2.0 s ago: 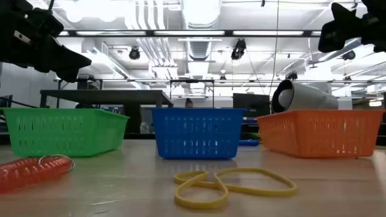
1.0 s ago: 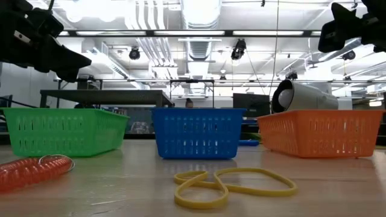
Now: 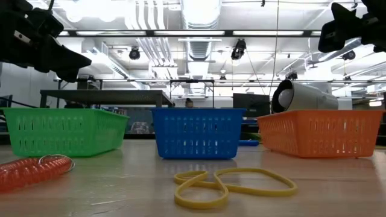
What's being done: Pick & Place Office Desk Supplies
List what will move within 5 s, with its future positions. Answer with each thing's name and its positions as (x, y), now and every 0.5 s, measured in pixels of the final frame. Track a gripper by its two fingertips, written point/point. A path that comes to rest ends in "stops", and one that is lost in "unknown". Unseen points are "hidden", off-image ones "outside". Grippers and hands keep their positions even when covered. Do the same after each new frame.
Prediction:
robot's right gripper: outside/(332, 6) outside/(332, 4) outside/(332, 6) outside/(332, 5) (341, 8)/(320, 20) (301, 17)/(292, 28) (275, 43)/(273, 48) (246, 51)/(247, 55) (225, 95)/(224, 95) (214, 110)/(211, 110) (213, 127)/(209, 126)

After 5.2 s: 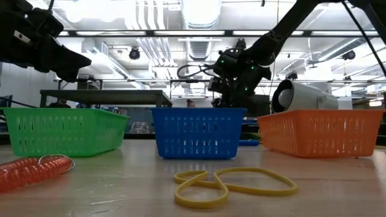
tan rubber band: hidden hidden hidden hidden hidden hidden hidden (202, 108) (211, 89) (221, 74) (236, 60)
robot's right gripper: (215, 134)/(211, 132) (212, 144)/(208, 143) (214, 146)/(210, 145) (214, 146)/(213, 146) (214, 143)/(214, 143) (209, 129)/(209, 129) (204, 116)/(204, 116) (206, 84)/(206, 84) (214, 63)/(214, 63) (222, 45)/(222, 45) (235, 28)/(235, 28)

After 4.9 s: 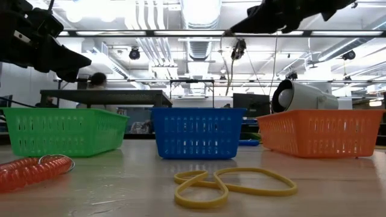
tan rubber band: (229, 62) (264, 49) (273, 83) (288, 89) (303, 96) (313, 111) (316, 135) (320, 144) (322, 146) stops
robot's right gripper: (230, 31)/(230, 31) (259, 17)/(259, 17) (278, 51)/(278, 51) (288, 29)/(288, 29) (309, 44)/(309, 45) (311, 81)/(311, 81) (312, 120)/(312, 120) (301, 124)/(301, 124) (298, 117)/(298, 118) (300, 115)/(295, 120) (295, 103)/(295, 105)

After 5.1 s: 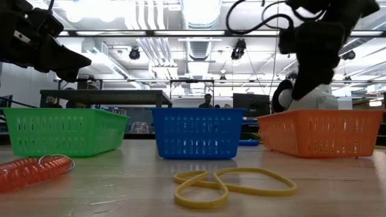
robot's right gripper: (296, 97)/(297, 100) (334, 96)/(340, 98) (354, 110)/(361, 109) (362, 124)/(368, 121) (378, 144)/(384, 140) (374, 147)/(381, 144) (381, 152)/(384, 150) (384, 152)/(384, 152) (380, 140)/(380, 140) (354, 124)/(354, 124) (313, 94)/(313, 94)

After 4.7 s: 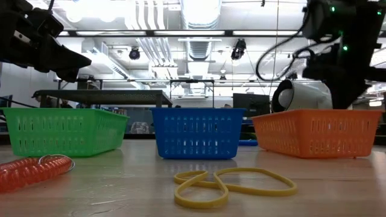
tan rubber band: hidden hidden (296, 74) (299, 85) (304, 100) (308, 115) (312, 126) (315, 136) (317, 141) (318, 144) (318, 145)
robot's right gripper: (337, 114)/(337, 114) (303, 78)/(303, 78) (291, 37)/(291, 37) (297, 23)/(297, 23) (305, 53)/(305, 53) (311, 91)/(311, 91) (314, 108)/(314, 108) (307, 116)/(307, 116) (306, 115)/(304, 119) (292, 93)/(294, 96) (334, 87)/(340, 91)

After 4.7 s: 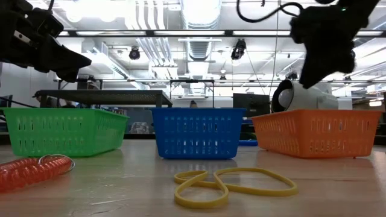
tan rubber band: hidden hidden hidden hidden hidden hidden hidden hidden (382, 141) (370, 129) (342, 98)
robot's right gripper: (303, 84)/(307, 88) (357, 92)/(364, 95) outside outside outside outside outside outside outside (369, 102)/(369, 102) (337, 64)/(337, 64)

